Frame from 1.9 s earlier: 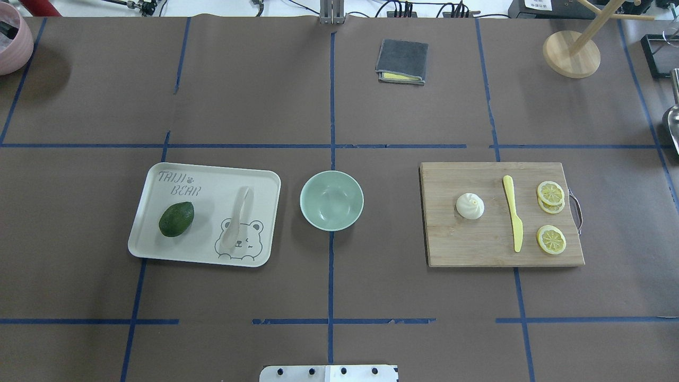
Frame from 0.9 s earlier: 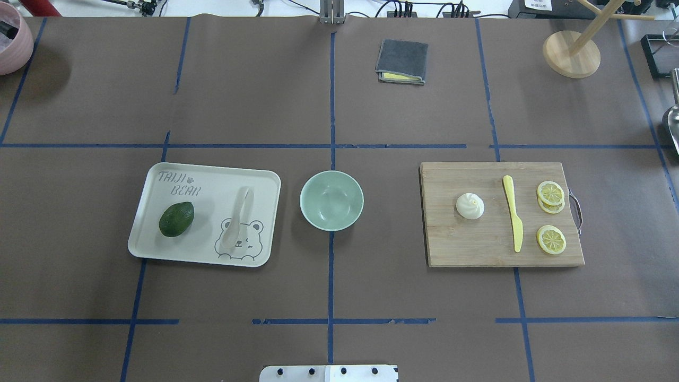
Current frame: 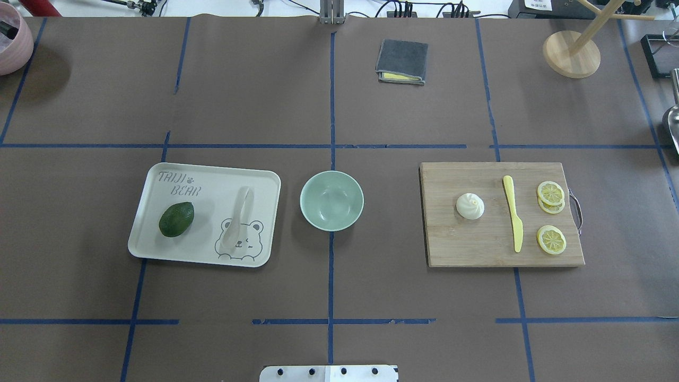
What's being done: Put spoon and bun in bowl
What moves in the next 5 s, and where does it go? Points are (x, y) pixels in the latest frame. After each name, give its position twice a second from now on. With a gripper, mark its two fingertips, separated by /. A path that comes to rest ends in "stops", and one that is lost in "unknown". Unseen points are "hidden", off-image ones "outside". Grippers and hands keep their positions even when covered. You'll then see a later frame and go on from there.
white ceramic spoon: (236, 222) (236, 222) (236, 222) (236, 222) (236, 222) (236, 222) (236, 222) (253, 215) (286, 202) (308, 196) (325, 194)
robot's left gripper: outside (67, 153)/(94, 164) (190, 174)/(224, 182) (224, 188)/(260, 198) (224, 194)/(255, 203) (230, 202)/(255, 210) (234, 206)/(254, 212) (243, 208)/(249, 210) (280, 194)/(286, 196) (336, 176)/(343, 178) (337, 175)/(353, 180)

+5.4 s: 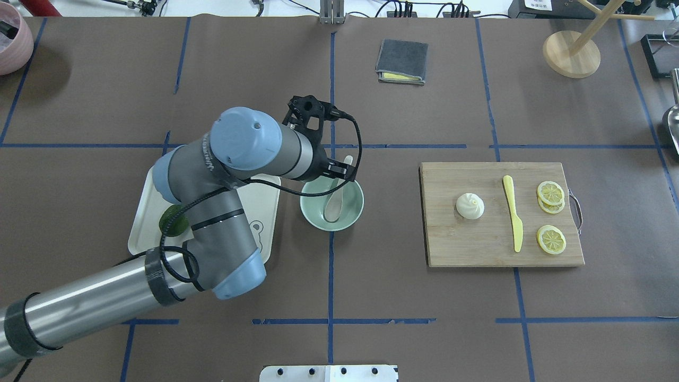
white steamed bun: (470, 206) (470, 206) (470, 206) (470, 206) (470, 206) (470, 206) (469, 206) (444, 202) (398, 194) (355, 194) (330, 208)
robot's left gripper: (317, 164)/(348, 173) (222, 110)/(253, 119) (143, 106)/(175, 118) (87, 95)/(119, 114) (76, 95)/(109, 116) stops
robot's right gripper: outside (613, 181)/(649, 182) (486, 191)/(523, 196) (455, 203)/(493, 206) (456, 205)/(490, 207) (454, 206)/(487, 207) (460, 206)/(477, 207) (460, 200)/(470, 201) (413, 183)/(426, 185) (341, 189)/(356, 193) (324, 199)/(345, 204)

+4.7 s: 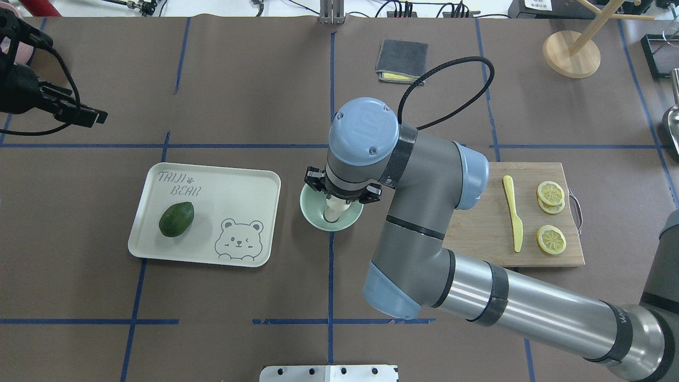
white steamed bun: (337, 199) (324, 215) stops
robot's left gripper: (72, 96)/(105, 117) (72, 96)/(105, 118) (39, 96)/(72, 120) outside outside outside outside outside outside outside outside
robot's right gripper: (329, 195)/(347, 199) (320, 199)/(348, 206) (361, 179)/(403, 190) (525, 155)/(570, 159) (664, 154)/outside outside outside outside outside outside outside

